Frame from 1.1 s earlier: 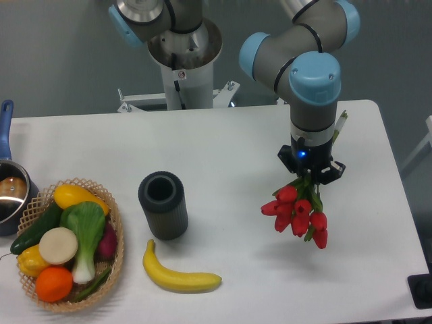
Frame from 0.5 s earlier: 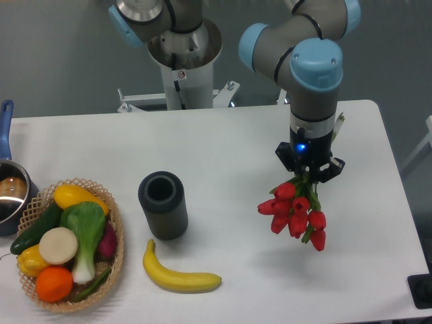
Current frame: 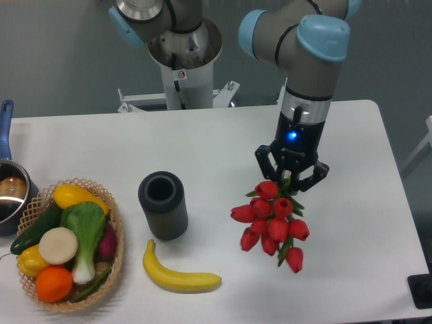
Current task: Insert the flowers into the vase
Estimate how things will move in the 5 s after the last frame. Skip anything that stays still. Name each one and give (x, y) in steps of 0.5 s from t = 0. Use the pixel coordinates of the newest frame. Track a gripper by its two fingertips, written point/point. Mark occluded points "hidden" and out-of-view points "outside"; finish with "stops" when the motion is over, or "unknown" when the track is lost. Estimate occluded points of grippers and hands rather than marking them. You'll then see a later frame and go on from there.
red tulip bouquet: (276, 213) (247, 217) (204, 195) (170, 175) (152, 169) (135, 162) (135, 168) (143, 180) (148, 190) (153, 191) (166, 185)
gripper: (281, 199)/(281, 199) (257, 208)/(257, 208) (211, 196)/(210, 195) (161, 165)/(158, 161) (140, 165)/(137, 161) (139, 168)/(135, 164) (142, 172)/(139, 168) (149, 182)/(145, 178) (157, 193)/(150, 186) (167, 201)/(150, 181) (190, 200)/(161, 169)

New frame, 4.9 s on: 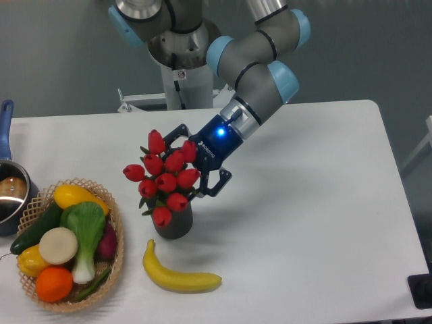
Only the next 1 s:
gripper: (185, 200)/(158, 171) (215, 191)/(183, 163) (283, 167)/(244, 151)

